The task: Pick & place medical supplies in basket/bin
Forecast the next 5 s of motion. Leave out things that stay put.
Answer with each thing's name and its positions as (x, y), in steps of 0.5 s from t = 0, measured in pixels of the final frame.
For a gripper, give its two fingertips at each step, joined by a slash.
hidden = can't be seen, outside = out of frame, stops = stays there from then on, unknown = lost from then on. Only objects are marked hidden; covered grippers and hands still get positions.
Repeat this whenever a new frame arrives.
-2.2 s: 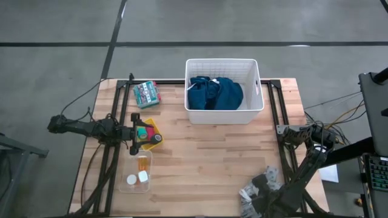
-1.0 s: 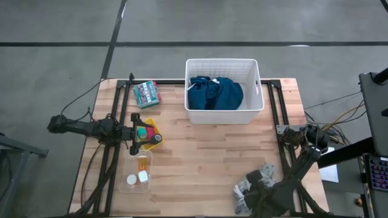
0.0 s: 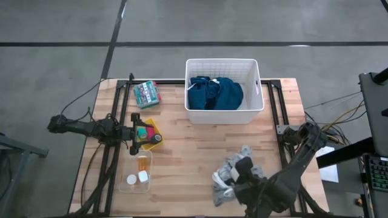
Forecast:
grey patterned cloth: (238, 176) (226, 155) (232, 113) (235, 76) (236, 58) (233, 73) (228, 84) (227, 88) stops
robot's right gripper: (237, 178)/(236, 175) (230, 155)/(230, 152) (241, 111)/(242, 107) (246, 73)/(249, 70) (243, 53)/(247, 49) (228, 61)/(231, 58) (222, 79)/(224, 76) (219, 84)/(221, 81) (219, 84)/(221, 82) (216, 87)/(222, 81) (213, 89)/(223, 78)

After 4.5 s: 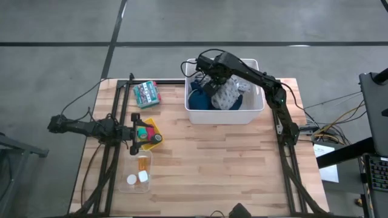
grey patterned cloth: (226, 89) (228, 89) (230, 89) (235, 88) stops
robot's right gripper: (216, 87)/(222, 81) (213, 89)/(223, 78) (214, 86)/(225, 76) (215, 79)/(225, 68) (213, 91)/(219, 76) (211, 102)/(215, 86) (202, 121)/(204, 101) (195, 156)/(192, 134) (213, 168)/(208, 147) (239, 156)/(233, 136) (252, 150)/(246, 132)

